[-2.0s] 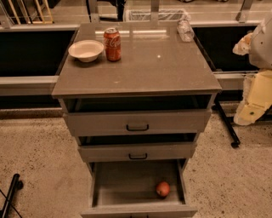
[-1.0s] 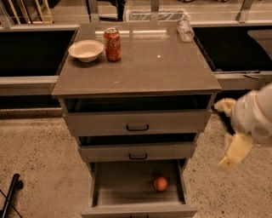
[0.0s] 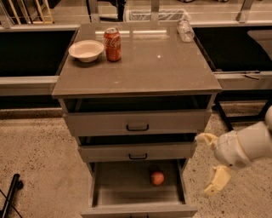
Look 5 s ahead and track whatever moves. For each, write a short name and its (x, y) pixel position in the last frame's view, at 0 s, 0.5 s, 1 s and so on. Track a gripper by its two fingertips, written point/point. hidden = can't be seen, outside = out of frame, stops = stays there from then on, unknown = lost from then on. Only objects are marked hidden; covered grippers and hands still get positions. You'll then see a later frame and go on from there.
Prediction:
robot gripper: (196, 138)/(205, 194) (182, 151)/(185, 202) (179, 153)/(182, 201) (178, 159)/(179, 205) (178, 172)/(177, 216) (175, 171)/(174, 213) (164, 168)/(166, 206) (159, 167)/(160, 201) (158, 167)/(157, 196) (159, 167)/(156, 192) (159, 168)/(156, 190)

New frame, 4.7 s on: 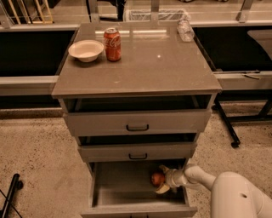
red apple: (158, 179) (158, 179) (157, 179) (157, 179) (164, 182) (173, 186) (175, 174) (176, 150) (184, 128) (189, 116) (179, 105)
robot gripper: (159, 166)/(156, 192) (159, 168)/(156, 189) (158, 169)/(155, 187) (158, 170)/(155, 188) (164, 171)/(164, 192) (172, 173)/(175, 199) (174, 161)/(176, 189) (174, 136)/(174, 165) (183, 114)/(182, 142) (188, 102)/(187, 130) (177, 90)/(178, 119)

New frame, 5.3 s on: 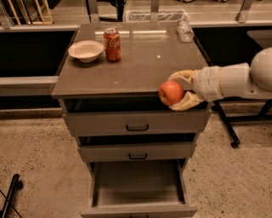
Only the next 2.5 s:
red apple: (171, 93) (166, 77) (161, 61) (158, 51) (161, 55) (162, 57)
robot gripper: (169, 79)/(170, 107) (165, 64)/(164, 91) (161, 49)/(158, 74) (160, 40)/(155, 63) (162, 44)/(157, 66) (164, 46)/(158, 68)

